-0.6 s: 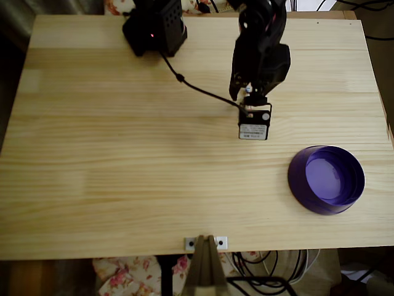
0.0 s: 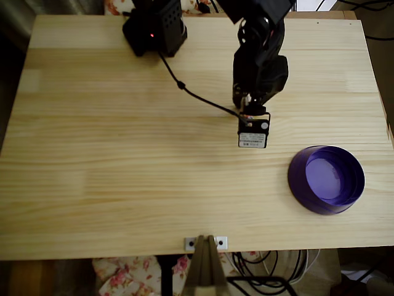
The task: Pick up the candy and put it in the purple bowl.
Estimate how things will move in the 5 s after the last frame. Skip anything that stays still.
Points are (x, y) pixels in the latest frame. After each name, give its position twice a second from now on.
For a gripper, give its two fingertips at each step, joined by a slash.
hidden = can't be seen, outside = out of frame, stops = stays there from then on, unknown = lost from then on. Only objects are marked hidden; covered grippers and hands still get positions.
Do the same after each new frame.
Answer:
wrapped candy: (247, 109) (273, 102) (299, 95) (326, 120) (340, 151) (343, 173) (340, 175) (331, 179) stops
black robot gripper: (241, 109)/(252, 109) (266, 104)/(277, 102) (292, 99)/(302, 95) (318, 125)/(329, 118) (332, 154)/(343, 148) (336, 176)/(347, 170) (331, 177)/(348, 170) (338, 153)/(352, 147) (331, 102)/(338, 100) (255, 60)/(261, 59) (191, 67)/(197, 67)

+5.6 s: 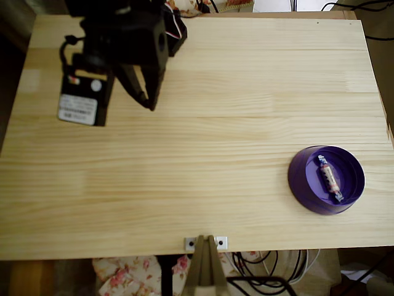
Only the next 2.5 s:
black robot gripper: (148, 108)/(153, 111) (148, 113)/(152, 115) (148, 117)/(152, 120) stops

